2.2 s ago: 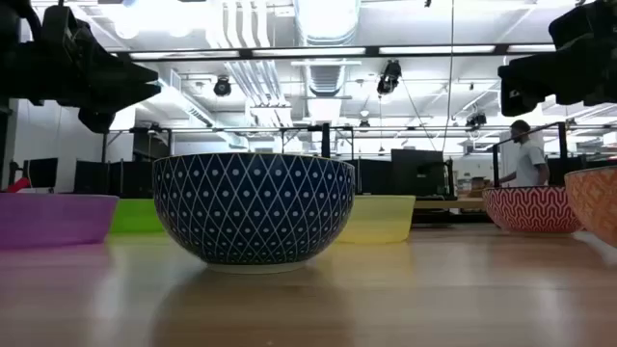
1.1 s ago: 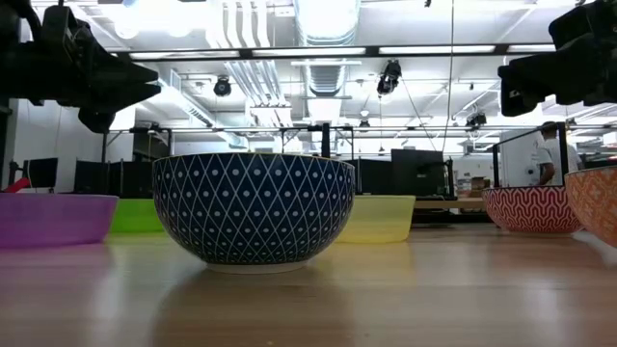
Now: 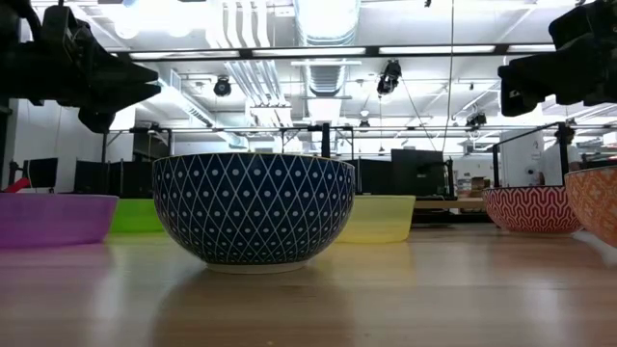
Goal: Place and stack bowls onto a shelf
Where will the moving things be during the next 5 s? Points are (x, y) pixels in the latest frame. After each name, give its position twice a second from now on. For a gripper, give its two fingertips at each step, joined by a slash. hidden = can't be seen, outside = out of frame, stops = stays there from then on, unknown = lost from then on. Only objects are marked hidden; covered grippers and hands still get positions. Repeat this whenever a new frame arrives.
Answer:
robot's left gripper: (161, 90)/(158, 80) (161, 86)/(158, 74) (156, 67)/(156, 51) (175, 79)/(178, 65) (115, 133)/(130, 129) (117, 155)/(133, 152) (130, 168)/(145, 167) (132, 191)/(147, 193) (114, 208)/(128, 213) (123, 211)/(125, 212) (153, 181)/(153, 181)
robot's right gripper: (507, 84)/(500, 88) (507, 84)/(500, 88) (501, 46)/(494, 52) (467, 47)/(465, 52) (436, 77)/(436, 81) (422, 106)/(423, 109) (421, 109)/(422, 113) (424, 115)/(424, 118) stops

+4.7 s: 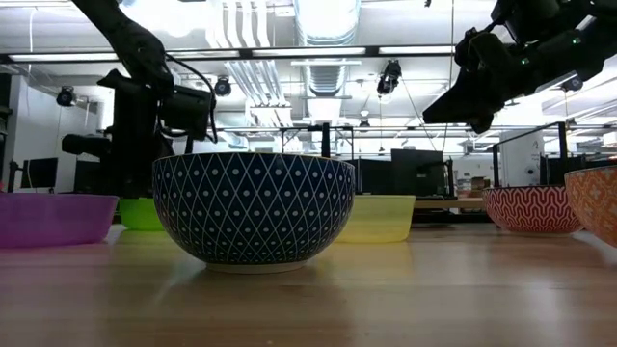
green plastic bowl: (156, 214) hidden hidden (260, 107) (297, 88) (335, 69) (352, 87) (370, 105) (377, 116) (383, 124) (379, 132)
robot's left gripper: (128, 207)/(129, 208) (168, 163)/(168, 163) (197, 134)/(197, 134) (242, 95)/(242, 95) (265, 75)/(265, 75) (309, 67)/(309, 67) (342, 81)/(342, 81) (342, 96)/(342, 96) (344, 112)/(344, 112) (350, 114)/(350, 114) (352, 122)/(352, 122)
robot's right gripper: (424, 115)/(425, 118) (424, 115)/(425, 119) (424, 115)/(425, 118) (424, 115)/(425, 118) (424, 115)/(425, 118) (425, 114)/(425, 117) (425, 114)/(425, 117) (425, 114)/(425, 117) (425, 114)/(425, 117) (427, 109)/(426, 113) (426, 66)/(425, 73)

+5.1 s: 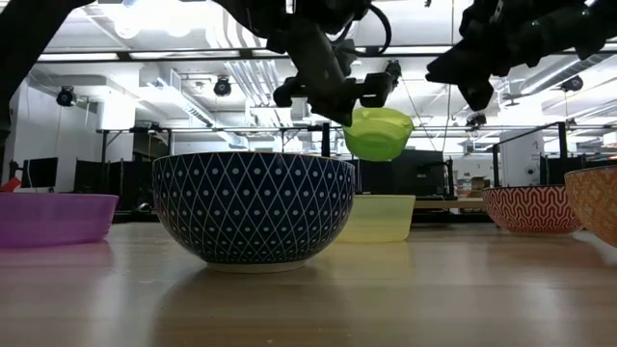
green plastic bowl: (377, 134) (378, 139) (381, 157) (374, 168) (370, 191) (374, 214) (375, 214) (376, 214) (376, 214) (377, 164) (376, 183)
robot's left gripper: (350, 122)/(350, 122) (350, 127)/(350, 127) (351, 144)/(351, 144) (348, 146)/(351, 146) (348, 143)/(353, 143) (352, 138)/(357, 138) (368, 52)/(373, 52) (336, 15)/(340, 15) outside (312, 5)/(316, 5) (312, 5)/(316, 5)
robot's right gripper: (428, 70)/(427, 76) (431, 76)/(430, 82) (432, 78)/(431, 83) (432, 78)/(430, 83) (432, 78)/(430, 83) (437, 89)/(436, 94) (413, 135)/(416, 143) (406, 196)/(413, 200) (405, 207)/(410, 210) (393, 165)/(393, 165) (402, 166)/(402, 166)

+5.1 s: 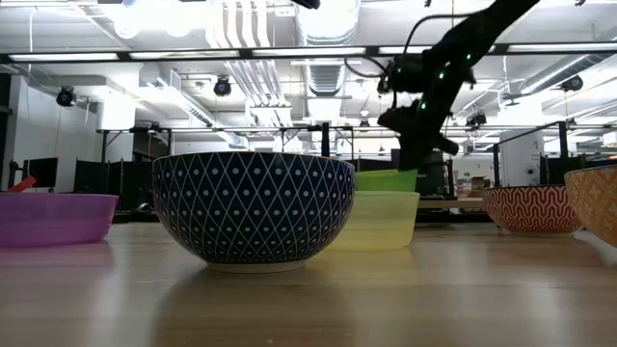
small orange plastic bowl: hidden hidden hidden hidden hidden hidden hidden hidden hidden (293, 124) (326, 95)
robot's left gripper: (312, 5)/(316, 5) (313, 5)/(317, 5) (317, 43)/(321, 43) (295, 111)/(299, 111) (250, 177)/(253, 178) (243, 198)/(246, 199) (235, 195)/(243, 199) (235, 213)/(242, 215) (242, 206)/(242, 206) (272, 138)/(272, 138) (316, 82)/(316, 82)
robot's right gripper: (401, 175)/(401, 175) (394, 183)/(399, 184) (403, 120)/(409, 124) (437, 68)/(440, 75) (442, 80)/(444, 86) (442, 74)/(443, 81) (446, 90)/(448, 96) (446, 91)/(448, 97) (447, 92)/(448, 97) (460, 83)/(460, 89) (465, 73)/(465, 79)

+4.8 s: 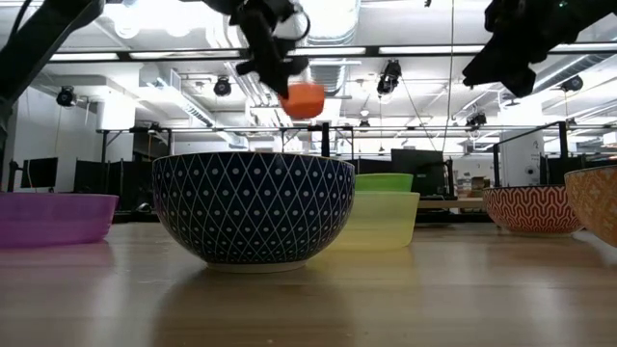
green plastic bowl: (373, 194) (373, 194) (373, 194) (373, 194) (373, 194) (373, 208) (373, 213) stops
small orange plastic bowl: (301, 100) (355, 89) (366, 110) (375, 132) (372, 146) (374, 176) (375, 187) (374, 188) (370, 189) stops
robot's left gripper: (288, 99)/(288, 99) (339, 90)/(339, 90) (361, 117)/(361, 117) (359, 134)/(359, 134) (358, 136)/(359, 136) (358, 142)/(363, 143) (362, 106)/(366, 106) (361, 31)/(364, 26) outside outside outside
robot's right gripper: (464, 75)/(464, 81) (466, 73)/(466, 79) (466, 73)/(466, 79) (466, 73)/(465, 80) (466, 73)/(465, 80) (466, 73)/(465, 79) (446, 96)/(447, 102) (392, 160)/(394, 162) (377, 183)/(379, 184) (398, 137)/(400, 141) (508, 120)/(515, 124)

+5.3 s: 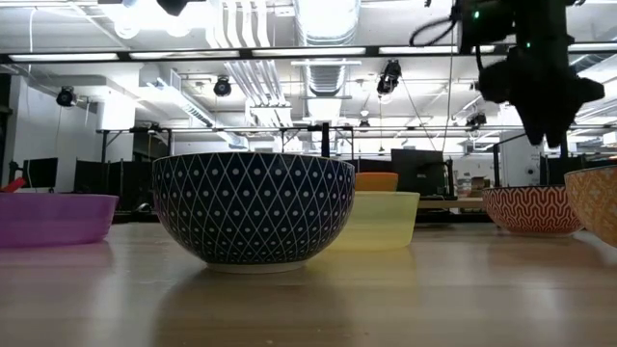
red patterned ceramic bowl: (537, 210) (537, 210) (509, 210) (479, 197) (444, 164) (460, 183) stops
robot's right gripper: (539, 143)/(554, 146) (534, 184)/(545, 183) (522, 201)/(524, 200) (483, 173)/(484, 173) (463, 152)/(463, 152) (476, 173)/(477, 173) (473, 175)/(473, 175) (468, 162)/(475, 163) (469, 102)/(476, 106) (519, 76)/(524, 90) outside/(600, 137)

